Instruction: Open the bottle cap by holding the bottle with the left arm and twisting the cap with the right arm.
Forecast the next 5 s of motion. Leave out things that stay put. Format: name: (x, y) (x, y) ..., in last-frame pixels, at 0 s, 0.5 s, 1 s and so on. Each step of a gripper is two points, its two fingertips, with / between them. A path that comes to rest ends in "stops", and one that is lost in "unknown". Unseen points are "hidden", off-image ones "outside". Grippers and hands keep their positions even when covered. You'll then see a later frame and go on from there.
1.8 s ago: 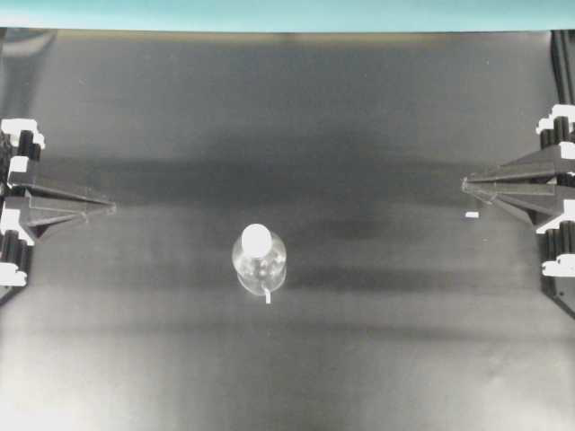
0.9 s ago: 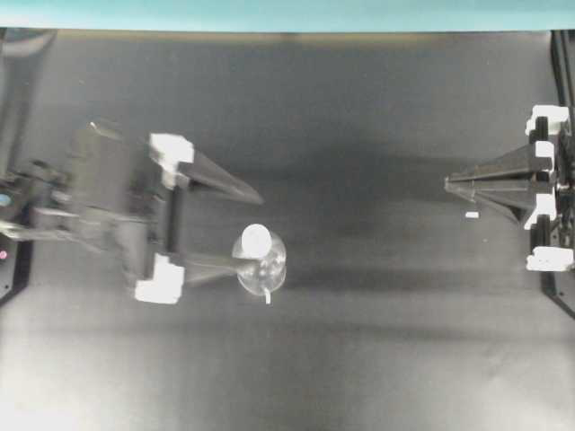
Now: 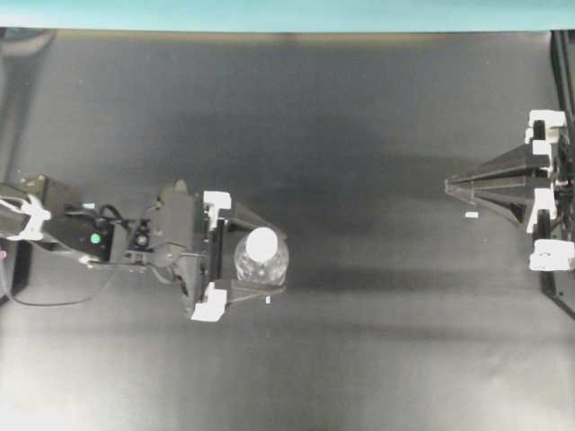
robot's left gripper: (286, 236)/(283, 294) (280, 245)/(278, 299) stops
robot's right gripper: (456, 190)/(456, 183) (456, 199)/(456, 192) (434, 229)/(444, 208) (323, 244)/(362, 199) (243, 236)/(293, 198) (238, 259)/(285, 220) (248, 254)/(274, 231) (251, 258)/(258, 225) (278, 259)/(274, 226) (279, 270)/(266, 239) (278, 270)/(265, 237)

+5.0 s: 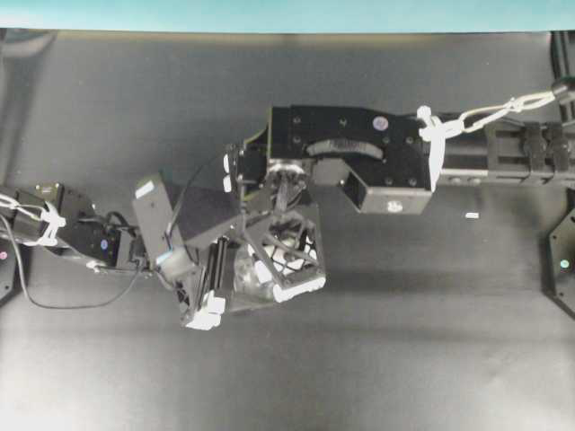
robot's right gripper: (278, 270)/(265, 237) (285, 281)/(273, 214) (256, 244)/(304, 194) (233, 255)/(282, 213) (239, 259)/(284, 221) (255, 253)/(278, 231) (264, 258)/(271, 227) (281, 261)/(266, 231) (306, 249)/(279, 228) (296, 252)/(266, 236) (289, 251)/(258, 234)

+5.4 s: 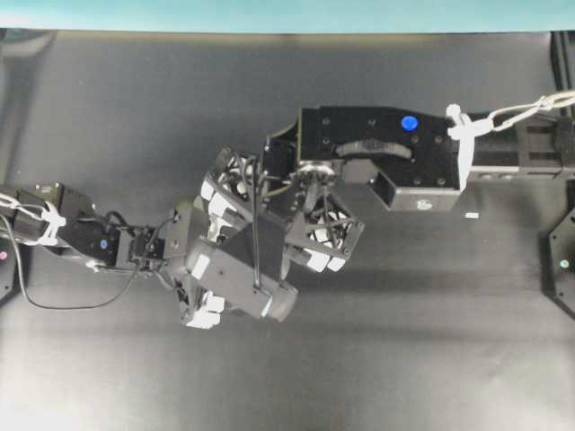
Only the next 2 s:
robot's right gripper: (299, 258)/(244, 227) (310, 256)/(263, 209) (323, 252)/(302, 187) (360, 239)/(355, 172) (399, 246)/(394, 179)

